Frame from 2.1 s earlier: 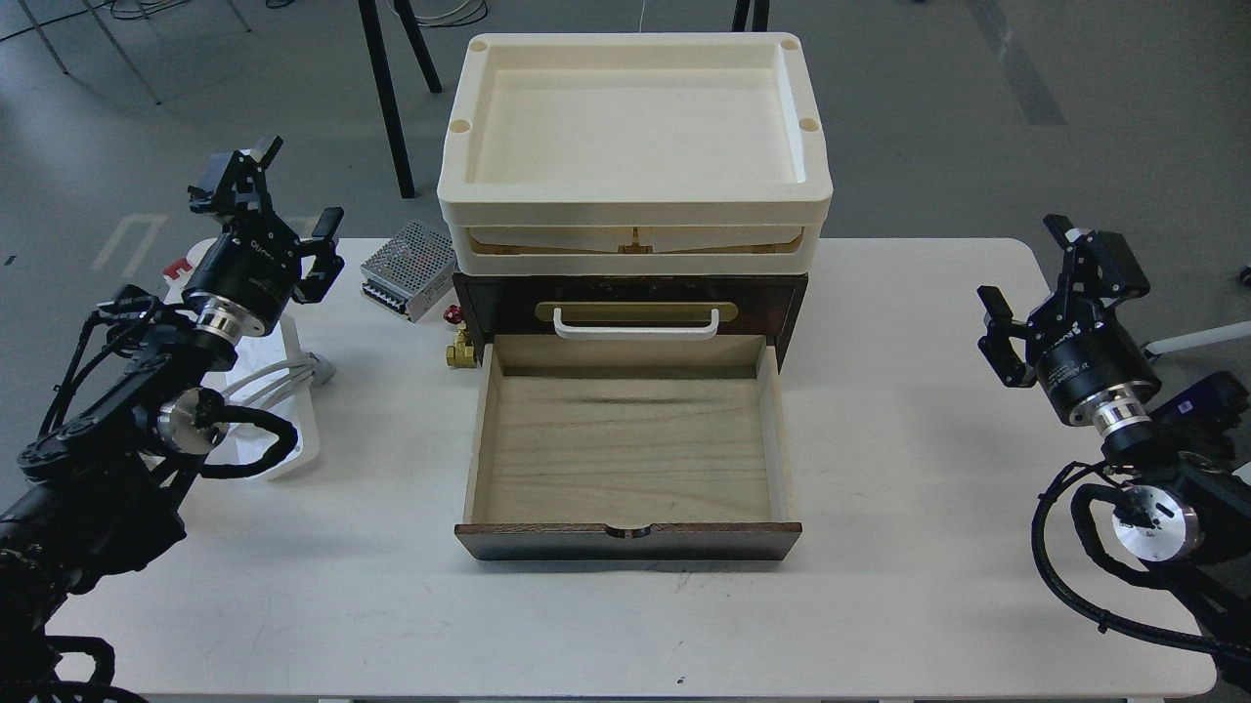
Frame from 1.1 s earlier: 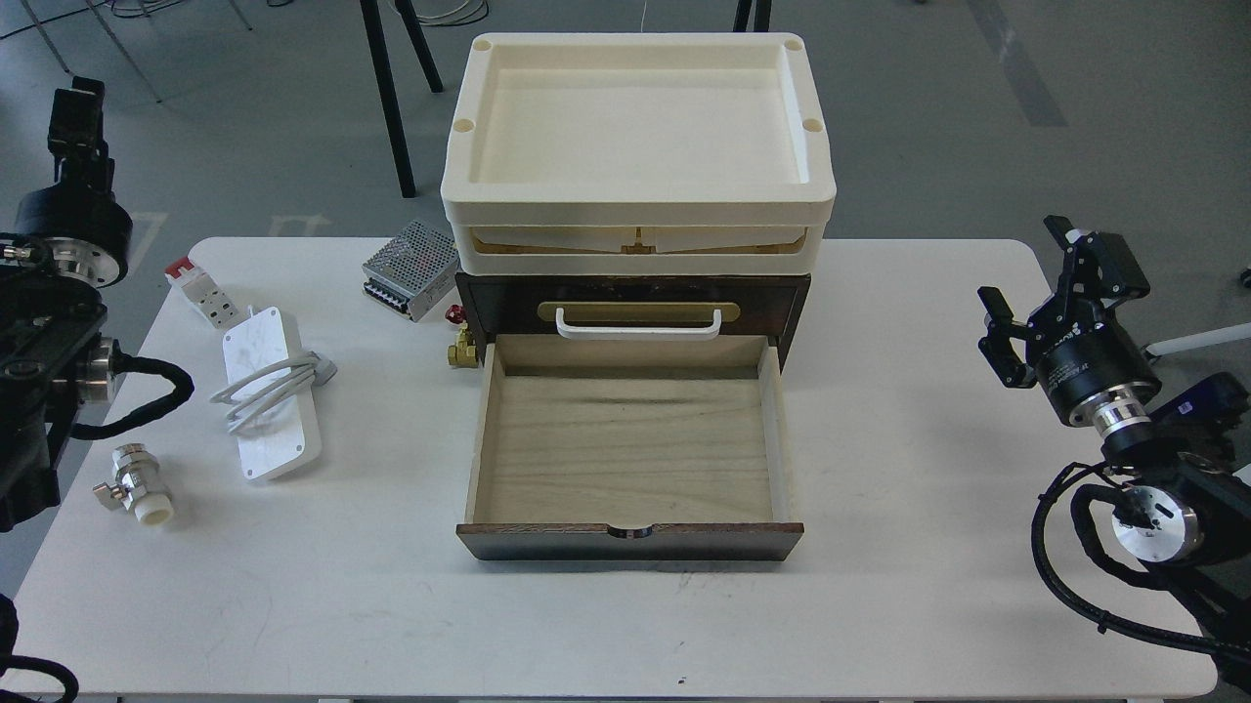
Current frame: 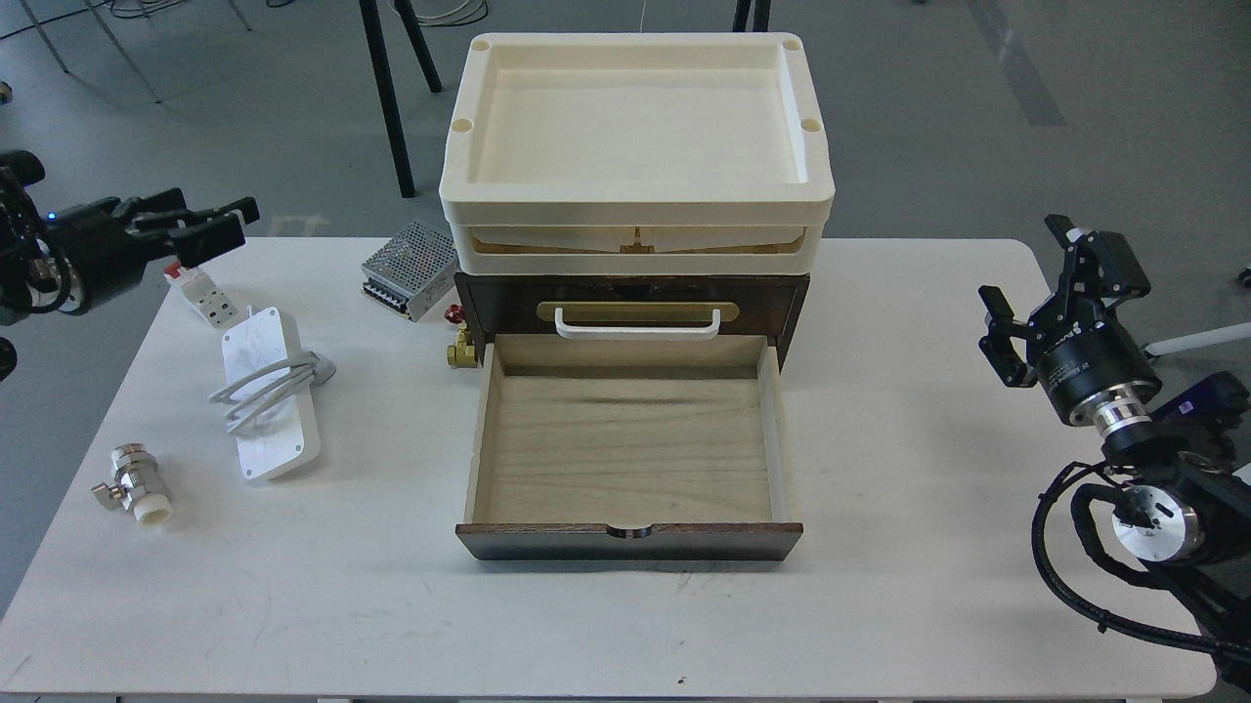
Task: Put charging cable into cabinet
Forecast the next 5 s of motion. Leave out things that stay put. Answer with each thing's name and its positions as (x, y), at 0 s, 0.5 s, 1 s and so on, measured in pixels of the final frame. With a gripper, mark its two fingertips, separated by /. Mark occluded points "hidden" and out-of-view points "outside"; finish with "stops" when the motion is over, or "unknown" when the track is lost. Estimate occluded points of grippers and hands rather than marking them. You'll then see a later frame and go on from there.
white power strip with coiled cable: (272, 394) (272, 394) (273, 393) (250, 386) (219, 383) (215, 387) (211, 391) (187, 335) (137, 217) (83, 57) hidden
robot's left gripper: (242, 231)/(170, 222) (255, 386)/(187, 361) (278, 415)/(211, 393) (263, 407)/(212, 400) (240, 405)/(203, 400) (246, 400)/(223, 397) (222, 398)/(221, 398) (183, 330)/(182, 330) (55, 219)/(54, 220) (6, 41)/(6, 43) outside

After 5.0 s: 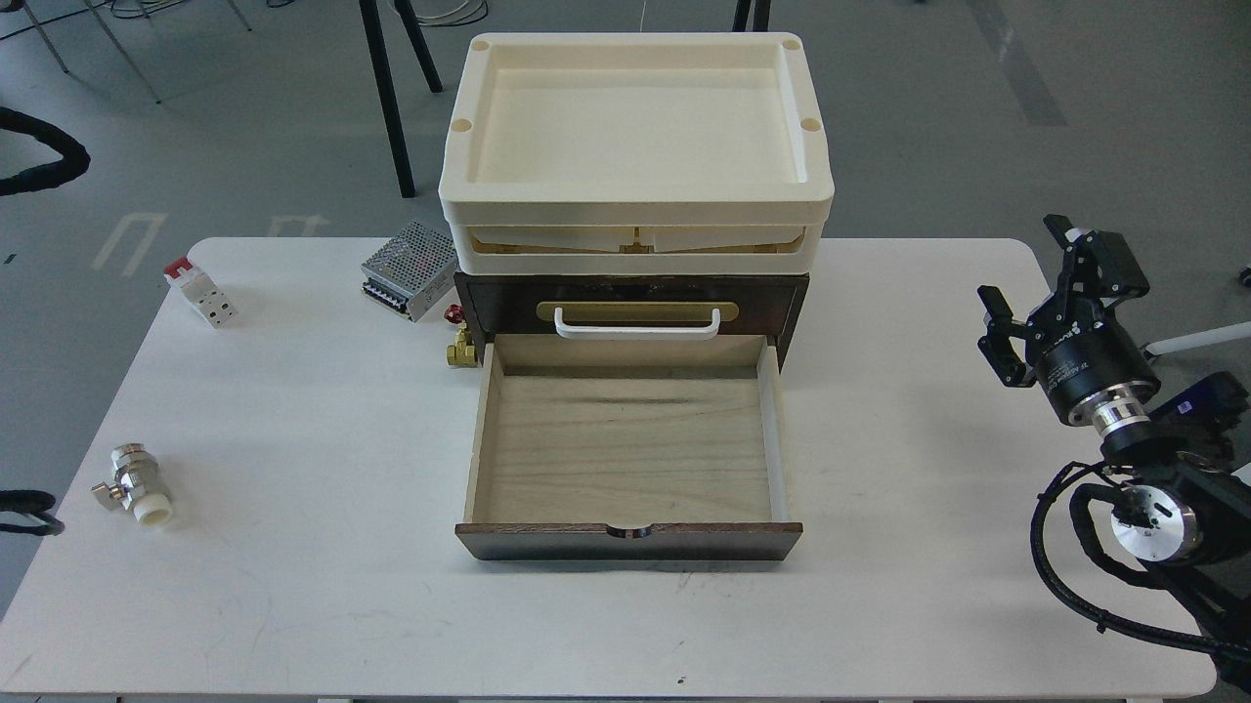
white power strip with coiled cable: hidden hidden hidden (668, 212) (641, 373) (635, 431) stops
robot's left gripper: outside outside outside (647, 183)/(646, 183) (620, 344)/(619, 344) (629, 417)/(627, 416) (624, 417)/(622, 417) (624, 419)/(602, 418) (608, 401)/(581, 400) (431, 356)/(413, 379) (294, 289)/(311, 338)
robot's right gripper: (1059, 224)/(992, 289) (1059, 224)/(992, 289) (1059, 224)/(992, 289) (1059, 224)/(992, 289) (1059, 224)/(992, 289) (1059, 224)/(992, 289) (1059, 224)/(992, 289) (1059, 224)/(992, 289) (1054, 225)/(988, 290) (1031, 229)/(966, 294) (1031, 222)/(962, 285)

